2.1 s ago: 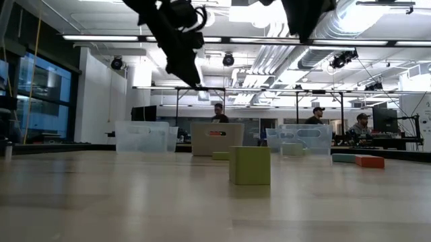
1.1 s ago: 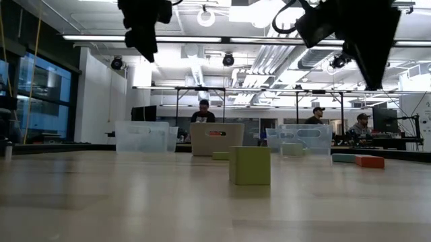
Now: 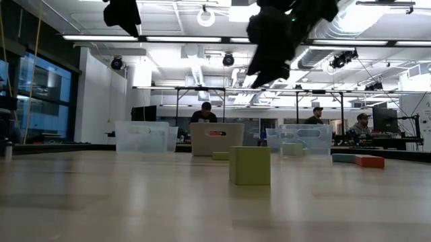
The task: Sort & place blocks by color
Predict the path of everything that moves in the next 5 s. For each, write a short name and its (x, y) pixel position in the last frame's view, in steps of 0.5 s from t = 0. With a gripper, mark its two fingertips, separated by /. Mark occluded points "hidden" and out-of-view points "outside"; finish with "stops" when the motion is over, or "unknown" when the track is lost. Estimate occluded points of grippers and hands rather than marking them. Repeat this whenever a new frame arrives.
flat green block: (224, 156) (224, 156) (224, 156) (224, 156) (224, 156) (225, 152) (224, 104) (246, 75) (276, 93) (289, 109) (294, 125)
robot's left gripper: (139, 36)/(141, 27) (140, 37)/(142, 28) (141, 37)/(143, 29) (142, 36)/(143, 29) (142, 36)/(143, 29) (144, 36)/(144, 29) (149, 38)/(150, 32) (159, 35)/(161, 31) (163, 43)/(166, 40) (160, 45)/(165, 41) (160, 45)/(165, 41)
robot's right gripper: (248, 76)/(252, 88) (228, 106)/(231, 110) (223, 132)/(227, 135) (225, 154)/(229, 154) (228, 159)/(231, 159) (229, 154)/(232, 156) (223, 105)/(226, 108) (244, 75)/(249, 76) (271, 94)/(277, 93) (287, 110)/(293, 110) (289, 127)/(294, 128)

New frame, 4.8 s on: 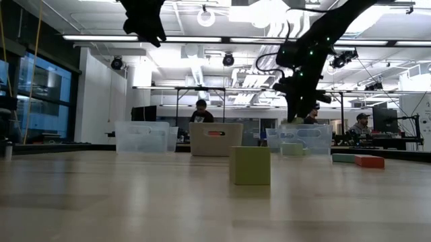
flat green block: (294, 121) (296, 133) (297, 138) (297, 142) stops
robot's left gripper: (160, 45)/(165, 41) (160, 45)/(165, 41) (159, 45)/(165, 41) (159, 46)/(165, 41) (159, 46)/(165, 41) (158, 47)/(164, 42) (143, 53)/(151, 48) (127, 53)/(137, 44) (113, 28)/(119, 11) (71, 23)/outside (27, 36)/(25, 13)
robot's right gripper: (289, 123)/(295, 124) (292, 136)/(297, 137) (294, 143)/(300, 144) (295, 143)/(301, 144) (294, 143)/(302, 144) (290, 126)/(298, 128) (284, 102)/(291, 105) (279, 88)/(287, 93) (275, 80)/(282, 87) (274, 77)/(281, 84) (274, 77)/(280, 84)

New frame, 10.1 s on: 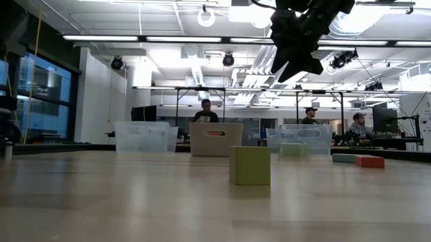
red cube: hidden hidden hidden hidden (82, 111) (159, 89) (198, 79) (213, 63) (213, 84) (209, 121) (211, 130)
robot's left gripper: outside outside outside outside (67, 123)/(65, 121) (166, 91)/(167, 89) (198, 81)/(200, 79) (211, 64)/(213, 62) (211, 84)/(213, 83) (203, 122)/(206, 122) (206, 130)/(208, 129)

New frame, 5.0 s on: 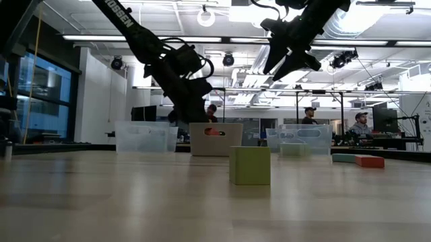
robot's left gripper: (206, 130)/(208, 129) (206, 132)/(209, 130) (203, 133)/(208, 131) (204, 127)/(209, 124) (205, 100)/(210, 98) (201, 71)/(205, 67) (186, 53)/(189, 48) (183, 45)/(187, 40) stops
robot's right gripper: (264, 75)/(272, 81) (264, 75)/(272, 81) (264, 75)/(272, 81) (262, 73)/(270, 79) (268, 68)/(276, 77) (307, 81)/(317, 87) (328, 87)/(338, 92) (341, 93)/(354, 95) (342, 129)/(356, 130) (350, 151)/(363, 151) (353, 162)/(368, 161)

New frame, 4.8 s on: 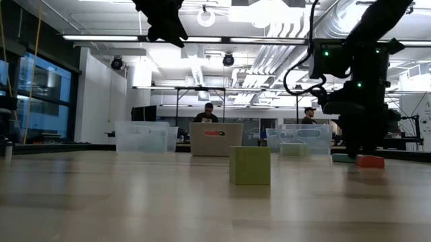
flat blue block: (347, 158) (347, 158) (321, 136) (290, 101) (258, 55) (250, 36) (243, 32) (240, 34) stops
robot's left gripper: (183, 45)/(186, 40) (183, 45)/(186, 41) (183, 45)/(186, 41) (183, 46)/(188, 39) (195, 32)/(200, 22) (204, 19)/(209, 7) (208, 11)/outside (222, 40)/(230, 26) (232, 38)/(239, 25) (233, 40)/(240, 25) (235, 34)/(239, 28)
robot's right gripper: (351, 159)/(365, 158) (354, 163)/(365, 162) (345, 156)/(351, 157) (284, 102)/(289, 104) (257, 57)/(261, 60) (248, 37)/(252, 42) (244, 33)/(248, 38) (242, 39)/(244, 42) (249, 47)/(251, 50) (242, 38)/(244, 42) (240, 35)/(243, 39)

